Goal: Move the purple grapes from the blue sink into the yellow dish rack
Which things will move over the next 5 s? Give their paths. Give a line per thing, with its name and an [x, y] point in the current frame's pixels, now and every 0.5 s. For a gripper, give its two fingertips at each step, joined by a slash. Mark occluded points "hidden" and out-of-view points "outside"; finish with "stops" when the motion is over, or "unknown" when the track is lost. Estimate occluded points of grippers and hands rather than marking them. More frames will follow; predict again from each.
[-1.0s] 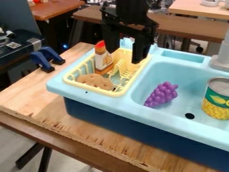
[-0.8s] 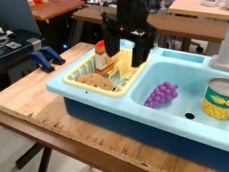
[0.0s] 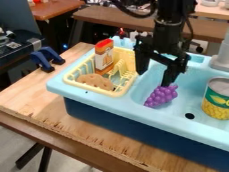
purple toy grapes: [161, 95] [161, 95] [161, 95] [161, 95] [159, 92] [156, 83] [136, 59] [103, 48] [100, 65] [113, 74] [117, 82]
black robot gripper: [141, 75]/[164, 87] [141, 82]/[163, 93] [145, 89]/[167, 102] [145, 96]/[167, 110] [147, 96]/[163, 107] [144, 88]/[160, 97] [124, 65]/[142, 73] [90, 56]/[108, 61] [89, 71]/[106, 77] [101, 79]/[119, 85] [96, 80]/[120, 86]

